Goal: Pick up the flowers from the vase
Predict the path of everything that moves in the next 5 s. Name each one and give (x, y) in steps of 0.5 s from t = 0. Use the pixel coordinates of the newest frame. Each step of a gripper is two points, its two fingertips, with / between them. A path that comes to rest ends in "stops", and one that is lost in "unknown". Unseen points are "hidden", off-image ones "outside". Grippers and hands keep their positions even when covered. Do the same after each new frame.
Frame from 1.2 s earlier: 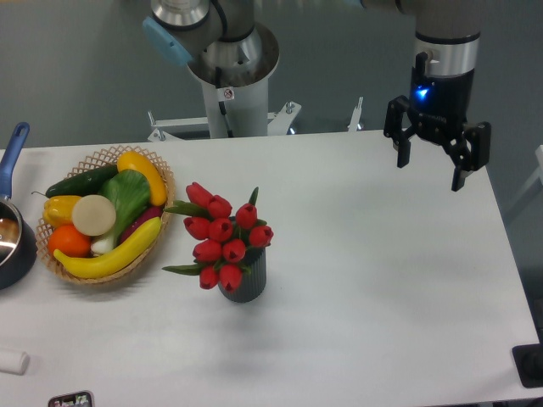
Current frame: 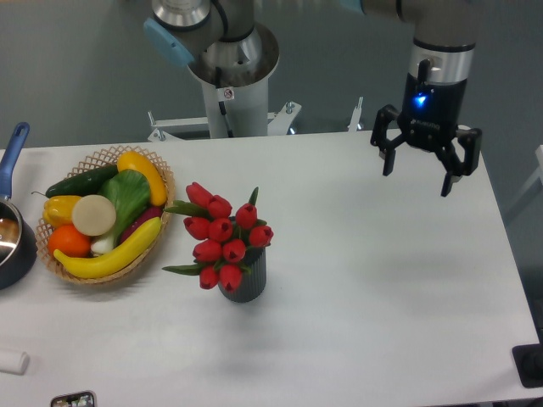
gripper: (447, 190)/(393, 172) (417, 208)/(361, 188) (398, 217)/(345, 197) (345, 223)/(296, 198) (300, 233)/(256, 203) (287, 237)/(245, 207) (255, 242)/(217, 208) (253, 248)/(216, 213) (252, 255)/(215, 220) (244, 253)/(221, 231) (245, 251)/(226, 233)

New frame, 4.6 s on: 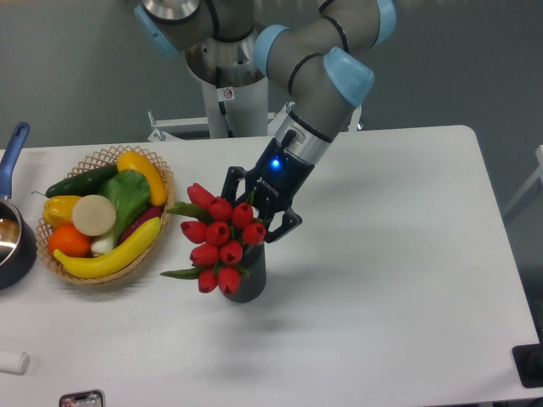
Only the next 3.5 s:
red tulip bouquet: (221, 240) (221, 232) (222, 225) (236, 204) (254, 189) (279, 177) (314, 171) (356, 197)
gripper: (245, 252)/(223, 232) (244, 250)/(224, 232) (243, 236)/(222, 218) (248, 221)/(223, 203) (257, 208)/(231, 188) (280, 195)/(252, 176) (312, 185)/(282, 167) (351, 216)/(320, 197)

